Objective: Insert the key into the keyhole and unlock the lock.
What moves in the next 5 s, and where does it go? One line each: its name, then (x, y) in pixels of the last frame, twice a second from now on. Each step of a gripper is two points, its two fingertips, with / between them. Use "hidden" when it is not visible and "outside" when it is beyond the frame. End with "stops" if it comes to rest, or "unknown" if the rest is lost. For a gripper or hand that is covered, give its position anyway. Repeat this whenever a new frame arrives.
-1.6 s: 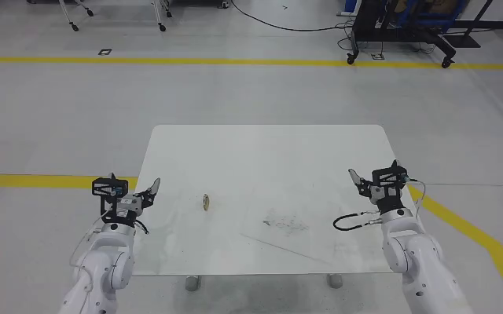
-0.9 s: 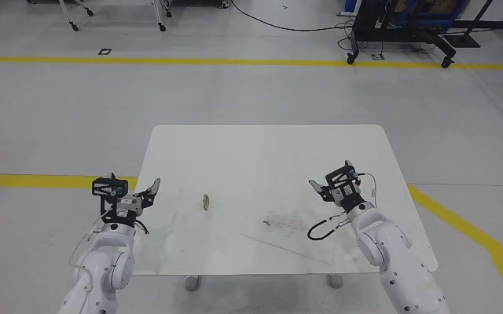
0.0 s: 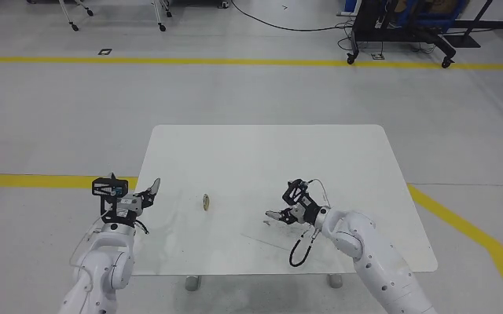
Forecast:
small metal key: (266, 223) (266, 222) (267, 216) (269, 195) (271, 188) (271, 185) (270, 182) (267, 178) (260, 173) (253, 172) (245, 177)
robot's left gripper: (113, 175)/(164, 180) (113, 175)/(164, 180) (113, 175)/(164, 180) (113, 175)/(164, 180) (113, 175)/(164, 180) (113, 175)/(164, 180) (113, 175)/(164, 180) (187, 173)/(210, 179) (205, 174)/(219, 177) (229, 179)/(223, 183) (239, 183)/(239, 185)
robot's right gripper: (266, 215)/(290, 184) (265, 236)/(273, 208) (268, 217)/(268, 216) (268, 196)/(268, 196) (270, 189)/(270, 189) (270, 186)/(270, 186) (275, 176)/(276, 176) (265, 176)/(265, 176) (264, 172)/(264, 172) (257, 170)/(257, 170) (250, 175)/(249, 175)

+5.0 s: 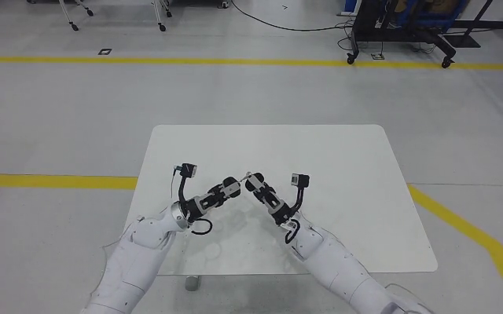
small metal key: (245, 177) (241, 177) (236, 177) (232, 177) (234, 187) (237, 215) (239, 218) (239, 216) (262, 201) (276, 194) (279, 193)
robot's left gripper: (239, 183)/(239, 185) (239, 185)/(240, 186) (237, 184)/(237, 184) (229, 176)/(229, 176) (231, 188)/(231, 188) (234, 212)/(234, 212) (236, 216)/(236, 216) (236, 214)/(236, 214) (233, 212)/(235, 216) (201, 183)/(221, 199) (194, 196)/(224, 218)
robot's right gripper: (250, 175)/(249, 175) (243, 181)/(243, 181) (242, 181)/(242, 181) (246, 183)/(239, 182) (247, 201)/(252, 190) (248, 214)/(248, 207) (239, 215)/(239, 213) (238, 216)/(238, 215) (255, 205)/(255, 205) (280, 194)/(280, 194) (280, 194)/(280, 194)

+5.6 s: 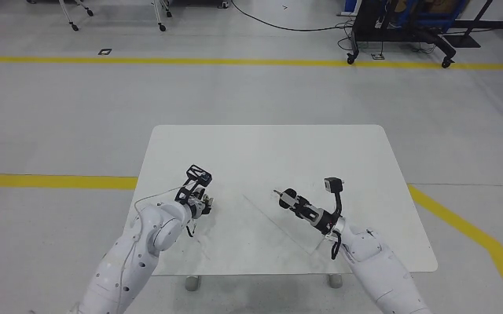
small metal key: (279, 193) (279, 193) (279, 193) (270, 188) (264, 181) (262, 183) (269, 179) (281, 179) (280, 187) (278, 187) (275, 183)
brass padlock: (206, 201) (212, 197) (218, 192) (231, 198) (239, 192) (243, 195) (249, 188) (257, 173) (258, 173) (261, 177) (263, 176)
robot's left gripper: (204, 194)/(215, 201) (206, 198)/(206, 198) (220, 184)/(220, 184) (240, 189)/(240, 189) (240, 186)/(240, 186) (248, 187)/(247, 187) (250, 198)/(250, 198) (265, 163)/(265, 162) (260, 170)/(260, 170) (263, 175)/(263, 174) (265, 173)/(265, 173)
robot's right gripper: (280, 194)/(280, 194) (280, 194)/(280, 194) (280, 194)/(280, 194) (271, 186)/(271, 186) (267, 181)/(267, 181) (265, 181)/(265, 181) (265, 181)/(265, 180) (280, 187)/(280, 187) (278, 188)/(278, 188) (279, 187)/(279, 187) (276, 183)/(276, 182)

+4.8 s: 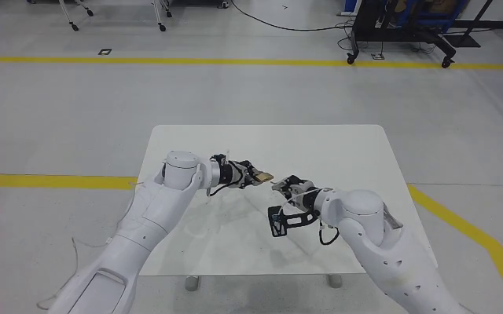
small metal key: (274, 184) (277, 181) (272, 184) (272, 188) (272, 187) (271, 187) (268, 175) (269, 176) (270, 179) (265, 173) (260, 168)
brass padlock: (262, 176) (265, 176) (263, 176) (263, 179) (264, 180) (266, 181) (262, 170) (263, 170) (263, 172) (259, 166) (254, 160)
robot's left gripper: (264, 174)/(264, 174) (266, 175)/(266, 175) (265, 174)/(265, 174) (266, 177)/(266, 177) (267, 179)/(267, 179) (269, 180)/(269, 180) (265, 168)/(265, 167) (264, 165)/(264, 165) (265, 167)/(265, 167) (268, 169)/(268, 169) (256, 152)/(256, 152)
robot's right gripper: (276, 184)/(276, 184) (276, 181)/(276, 180) (271, 185)/(271, 185) (272, 189)/(272, 189) (271, 188)/(271, 188) (271, 185)/(271, 185) (277, 208)/(273, 167) (266, 226)/(265, 192) (274, 194)/(274, 193) (272, 188)/(272, 188) (274, 185)/(274, 183)

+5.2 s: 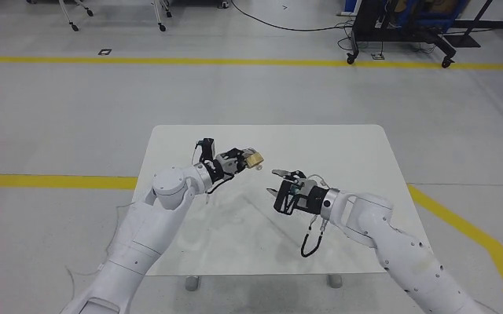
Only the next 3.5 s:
small metal key: (258, 166) (263, 170) (263, 170) (264, 171) (271, 171) (274, 172) (277, 184) (283, 205)
brass padlock: (252, 158) (257, 162) (259, 163) (259, 164) (263, 166) (264, 169) (268, 181) (275, 203)
robot's left gripper: (255, 151)/(255, 151) (260, 156)/(260, 156) (261, 157)/(261, 157) (262, 158)/(262, 158) (264, 160)/(264, 160) (263, 159)/(263, 159) (265, 174)/(266, 173) (275, 194)/(276, 193)
robot's right gripper: (267, 191)/(274, 170) (261, 185)/(270, 165) (262, 174)/(266, 168) (263, 171)/(263, 171) (269, 170)/(270, 170) (272, 170)/(272, 170) (302, 167)/(332, 142) (316, 166)/(352, 138)

